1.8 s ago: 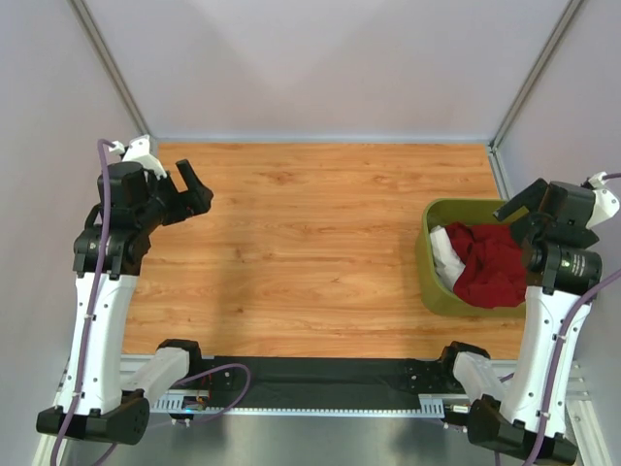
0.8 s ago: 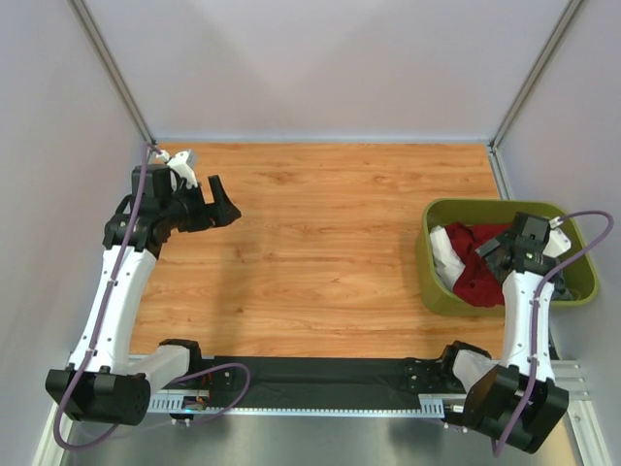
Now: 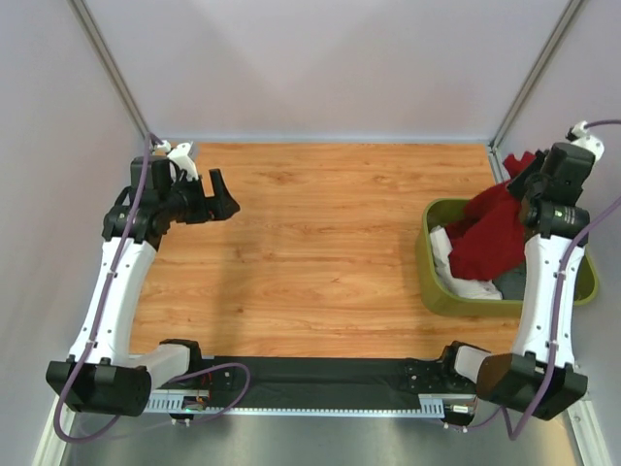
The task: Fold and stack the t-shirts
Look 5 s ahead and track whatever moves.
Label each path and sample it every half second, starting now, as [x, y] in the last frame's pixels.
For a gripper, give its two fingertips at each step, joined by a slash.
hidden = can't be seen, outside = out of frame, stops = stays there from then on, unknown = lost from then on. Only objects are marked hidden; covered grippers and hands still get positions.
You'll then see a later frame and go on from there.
dark red t-shirt: [495, 228] [389, 151] [315, 211] [279, 241] [279, 241] [276, 247] [267, 263] [258, 279] [257, 281] [254, 279] [262, 268]
robot's left gripper: [208, 209]/[238, 206] [193, 179]/[226, 178] [163, 211]/[200, 203] [193, 227]/[224, 215] [244, 201]/[269, 195] [272, 201]/[272, 201] [239, 203]/[239, 203] [192, 293]/[222, 274] [208, 253]/[240, 242] [213, 240]/[243, 229] [200, 269]/[225, 251]
robot's right gripper: [517, 179]/[518, 179] [387, 94]/[388, 94] [274, 192]/[289, 187] [334, 181]/[367, 181] [362, 219]/[396, 224] [360, 215]/[395, 221] [332, 211]/[360, 217] [305, 244]/[330, 245] [317, 263]/[336, 263] [312, 253]/[317, 252] [306, 196]/[306, 196]

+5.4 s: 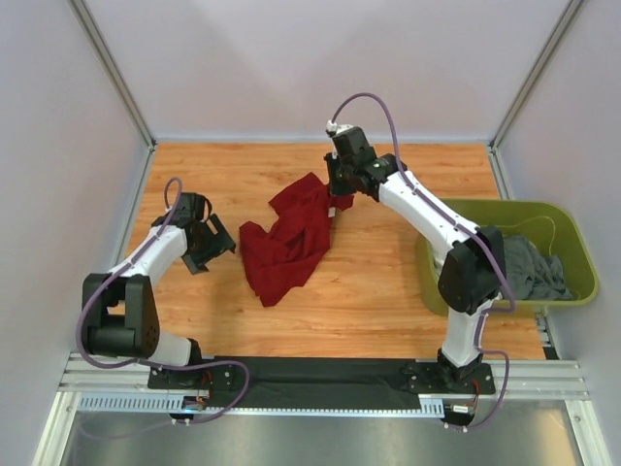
dark red t-shirt: [292, 239] [294, 239] [295, 237] [295, 236] [296, 242] [296, 254] [296, 254] [296, 254] [296, 254] [297, 254] [302, 254]
robot's left gripper: [208, 268]/[232, 251] [228, 236]/[248, 222] [250, 247]/[267, 238] [255, 247]/[255, 247] [276, 265]/[276, 265] [242, 225]/[278, 224] [259, 211]/[285, 209] [267, 206]/[285, 202] [250, 224]/[270, 219] [235, 255]/[257, 251] [232, 255]/[255, 251]
robot's right gripper: [331, 190]/[334, 189] [328, 207]/[349, 205] [325, 205]/[345, 205] [327, 208]/[344, 208] [334, 210]/[351, 211] [336, 215]/[354, 218] [341, 222]/[359, 225] [346, 191]/[365, 193] [315, 190]/[335, 188] [310, 201]/[331, 197] [336, 204]/[358, 204]

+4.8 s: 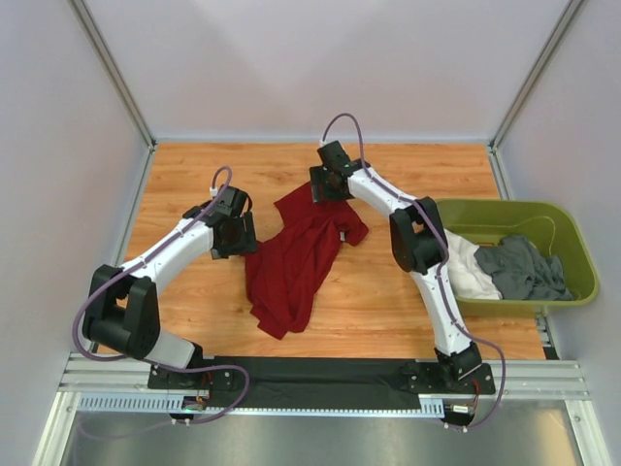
dark red t-shirt: [298, 254] [311, 253] [325, 251] [324, 251] [315, 250] [292, 250] [284, 254] [267, 255] [272, 207] [294, 223] [294, 264]
robot's left gripper: [229, 256]/[252, 251] [244, 236]/[267, 233] [292, 220]/[311, 221] [301, 234]/[318, 236] [294, 220]/[294, 220] [247, 225]/[248, 225] [193, 231]/[193, 231] [122, 221]/[122, 221] [96, 173]/[96, 173] [159, 261]/[159, 261] [202, 305]/[233, 293]
robot's right gripper: [320, 202]/[342, 200] [367, 215]/[388, 217] [369, 216]/[390, 219] [368, 216]/[389, 218] [369, 216]/[386, 218] [366, 216]/[371, 217] [370, 218]/[370, 218] [376, 214]/[376, 214] [404, 99]/[404, 99] [401, 131]/[401, 131] [382, 180]/[382, 180]

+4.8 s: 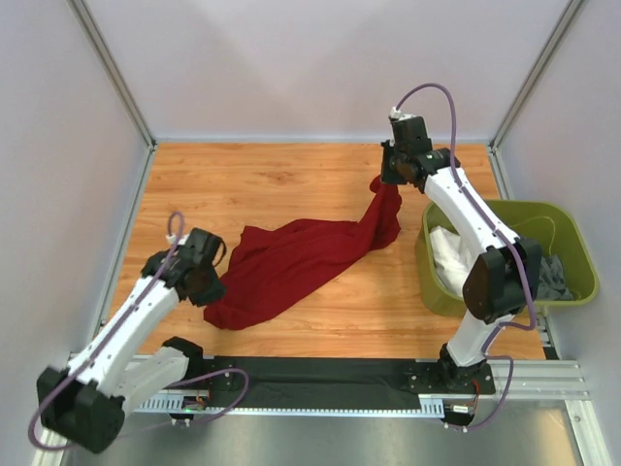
dark red t-shirt: [298, 261] [287, 268] [287, 268] [287, 268] [282, 190] [277, 111] [284, 231] [271, 268] [277, 274] stops
robot's left gripper: [212, 300]/[220, 296] [213, 215]/[244, 204] [240, 220]/[264, 213] [244, 232]/[263, 226] [243, 191]/[243, 191] [152, 97]/[152, 97] [184, 186]/[184, 186] [237, 262]/[237, 262] [223, 266]/[258, 262] [217, 262]/[245, 251] [230, 248]/[255, 243]
robot's right gripper: [384, 178]/[384, 178] [381, 180]/[381, 180] [381, 184]/[381, 184] [378, 188]/[378, 188] [383, 138]/[383, 138] [434, 56]/[434, 56] [423, 117]/[423, 117] [382, 203]/[382, 203] [384, 215]/[384, 215] stops

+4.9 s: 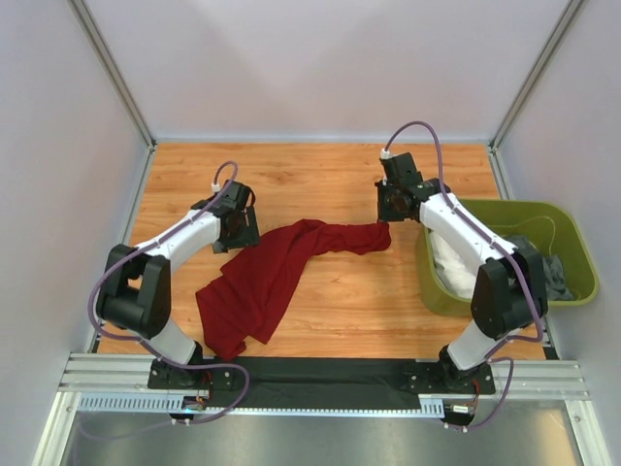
dark red t-shirt: [277, 274] [277, 274] [277, 274] [277, 274] [277, 274] [272, 267] [267, 224] [264, 209] [257, 203] [259, 204] [300, 208]
robot's left gripper: [228, 250]/[253, 245] [217, 264]/[242, 256] [206, 284]/[219, 273] [211, 282]/[217, 276] [211, 284]/[218, 278] [208, 259]/[208, 259] [173, 204]/[173, 204] [147, 195]/[147, 195] [102, 99]/[102, 99] [101, 96]/[101, 96] [166, 168]/[166, 168]
robot's right gripper: [381, 218]/[381, 218] [381, 215]/[381, 215] [381, 216]/[381, 216] [382, 216]/[382, 216] [382, 214]/[382, 214] [383, 206]/[383, 206] [387, 150]/[387, 150] [403, 149]/[403, 149] [418, 112]/[418, 112] [430, 171]/[430, 171] [434, 105]/[434, 105]

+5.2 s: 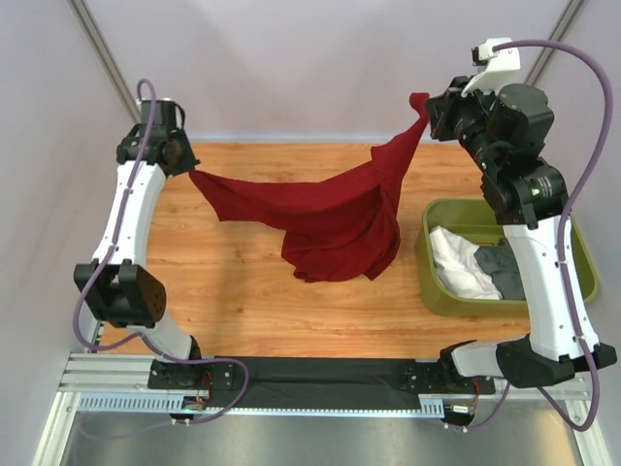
dark red t-shirt: [331, 214] [341, 230] [342, 231] [342, 231] [325, 222] [299, 206] [304, 211] [301, 233] stops
robot's left gripper: [192, 166]/[192, 166] [224, 204]/[251, 197] [281, 273]/[306, 270] [310, 267]/[329, 265] [298, 220]/[298, 220] [165, 174]/[165, 174] [163, 249]/[163, 249] [171, 246]/[176, 239] [206, 251]/[226, 231] [235, 311]/[253, 295] [245, 300]/[257, 288]
robot's right gripper: [429, 100]/[429, 100] [414, 133]/[414, 133] [406, 145]/[406, 145] [405, 149]/[405, 149] [409, 148]/[409, 148] [441, 103]/[441, 103] [435, 139]/[435, 139] [395, 153]/[395, 153] [389, 167]/[389, 167] [392, 177]/[392, 177] [395, 176]/[395, 176]

